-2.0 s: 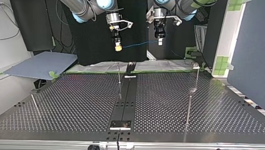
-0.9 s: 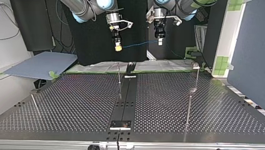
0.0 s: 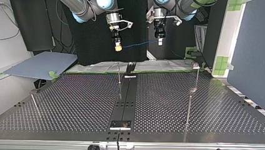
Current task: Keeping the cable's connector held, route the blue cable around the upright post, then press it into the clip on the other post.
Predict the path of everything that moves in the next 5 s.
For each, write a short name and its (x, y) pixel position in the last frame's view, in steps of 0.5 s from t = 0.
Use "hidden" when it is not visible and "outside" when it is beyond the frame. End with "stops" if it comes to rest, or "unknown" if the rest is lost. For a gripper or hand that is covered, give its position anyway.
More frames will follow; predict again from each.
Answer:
robot's right gripper: (118, 48) (118, 48) (118, 48) (118, 48) (118, 48) (118, 48) (118, 48) (118, 48) (118, 48) (116, 48) (116, 42)

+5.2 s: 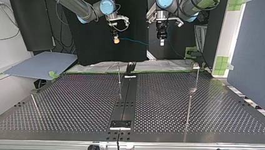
blue cable with connector: (152, 44) (152, 48) (155, 55) (157, 64) (159, 70) (162, 76) (165, 81) (168, 83) (169, 86) (169, 89) (170, 90)
robot's left gripper: (161, 44) (162, 46) (166, 48) (170, 59) (177, 66) (184, 75) (194, 84) (207, 96) (210, 107) (208, 111) (198, 106)
robot's right gripper: (116, 40) (118, 42) (121, 53) (120, 63) (123, 68) (126, 74) (130, 81) (133, 85) (135, 91) (135, 93) (133, 93)

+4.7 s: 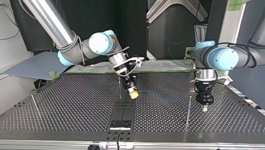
blue cable with connector: (170, 90) (170, 90) (169, 88) (168, 86) (166, 86) (166, 84) (166, 83) (165, 83) (164, 81) stops
robot's left gripper: (205, 110) (198, 106) (199, 105) (192, 101) (189, 98) (189, 98) (190, 98) (190, 98) (191, 98) stops
robot's right gripper: (135, 93) (133, 92) (135, 85) (135, 78) (133, 71) (131, 65) (129, 62) (126, 58) (123, 52) (120, 44) (115, 47)

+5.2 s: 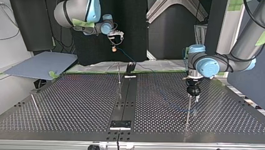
robot's left gripper: (193, 98) (194, 98) (195, 98) (194, 98) (193, 97) (193, 97) (191, 93) (188, 89) (185, 84) (182, 79) (177, 73)
robot's right gripper: (114, 48) (112, 51) (109, 52) (105, 51) (104, 48) stops

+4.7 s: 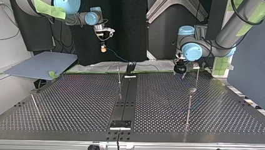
robot's left gripper: (179, 75) (177, 73) (180, 72) (182, 68) (192, 71) (204, 80) (206, 87) (208, 95) (207, 94) (204, 94) (202, 94)

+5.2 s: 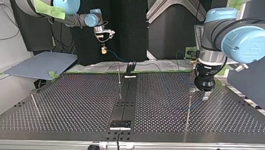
robot's left gripper: (202, 93) (199, 92) (184, 94) (168, 95) (154, 98) (160, 98) (165, 98) (171, 98) (168, 97) stops

